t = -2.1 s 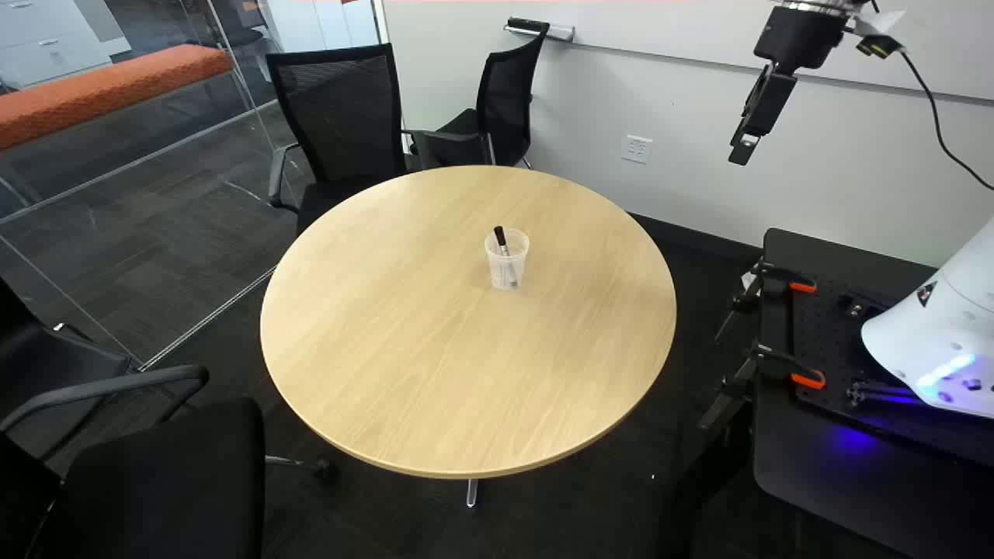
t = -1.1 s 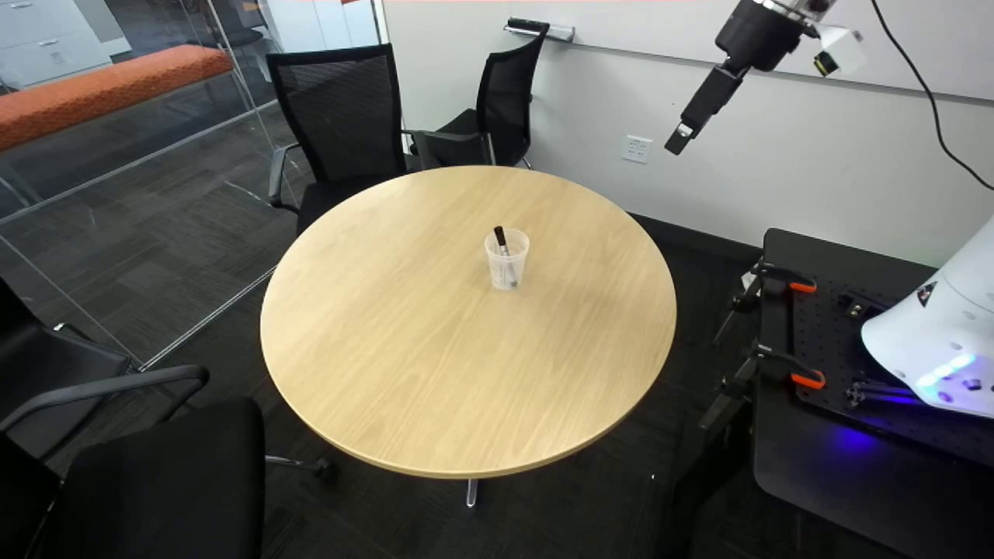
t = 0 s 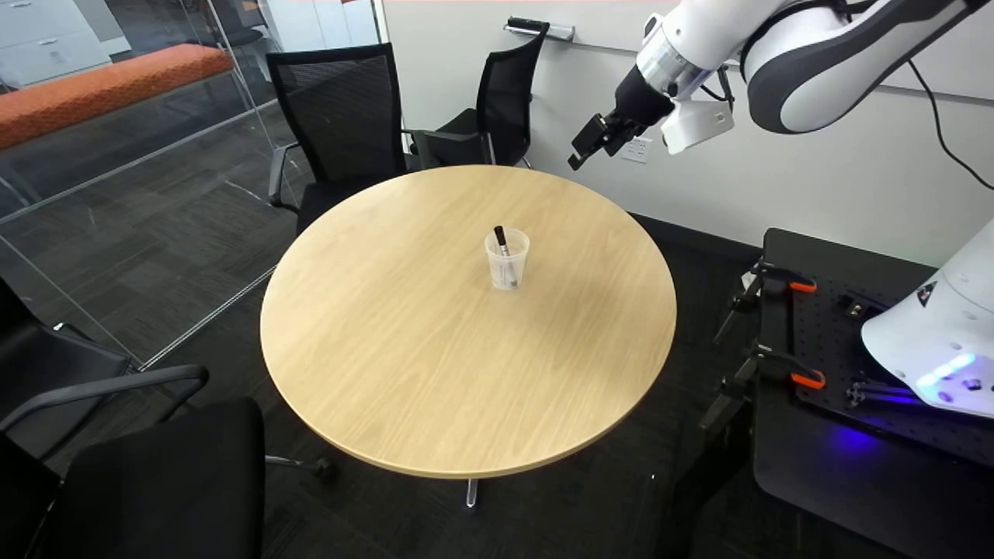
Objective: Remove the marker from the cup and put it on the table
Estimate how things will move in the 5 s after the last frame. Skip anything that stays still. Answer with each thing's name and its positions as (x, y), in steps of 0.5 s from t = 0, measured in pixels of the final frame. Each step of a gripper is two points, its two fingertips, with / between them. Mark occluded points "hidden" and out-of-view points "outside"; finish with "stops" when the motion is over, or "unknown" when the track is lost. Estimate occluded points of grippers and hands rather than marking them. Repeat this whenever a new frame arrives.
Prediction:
gripper: (605, 150)/(573, 164) (588, 171)/(555, 188) (555, 192)/(522, 208) (538, 216)/(504, 231) (532, 226)/(499, 241) (534, 224)/(501, 238) (528, 226)/(504, 237) (517, 231)/(507, 236) (518, 244)/(506, 251) (513, 244)/(501, 251) (511, 240)/(497, 249)

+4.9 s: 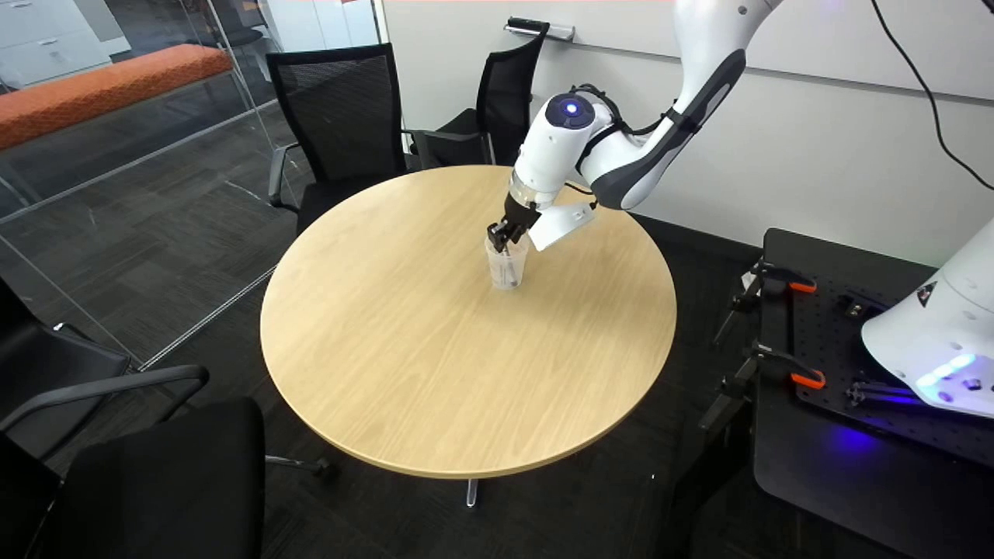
grey marker with black cap: (506, 256) (505, 255) (503, 255) (500, 245) (497, 223) (493, 210) (494, 224) (502, 252) (510, 280) (515, 292) (527, 309)
gripper: (512, 240)/(497, 249) (504, 243)/(497, 247) (499, 244)/(493, 249) (496, 240)/(490, 244) (495, 213)/(489, 217) (490, 195)/(483, 200) (489, 214)/(483, 220) (495, 255)/(490, 261) (501, 275)/(496, 282) (509, 279)/(505, 285) (519, 299)/(516, 305)

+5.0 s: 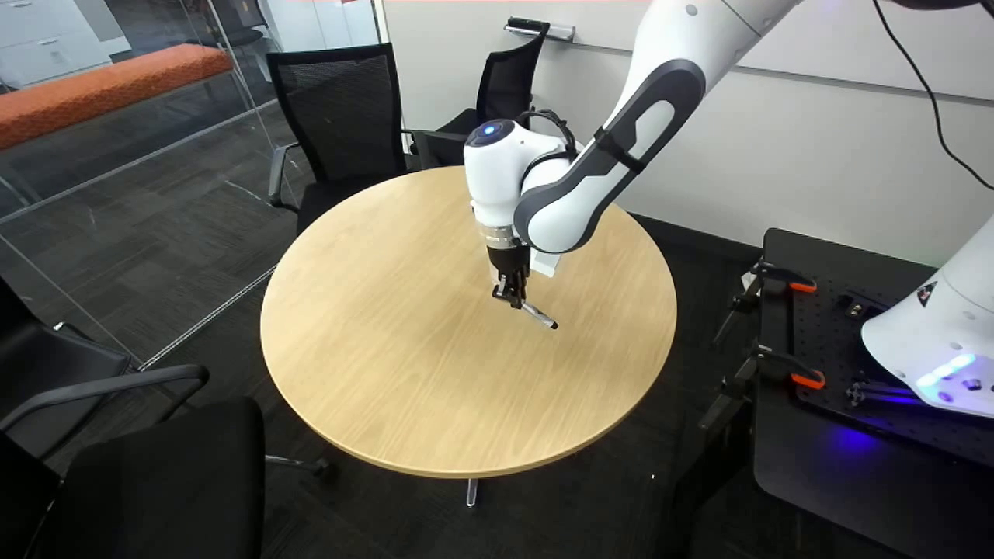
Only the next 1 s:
gripper: (519, 299)/(516, 305) (529, 307)/(526, 320) (525, 295)/(517, 327)

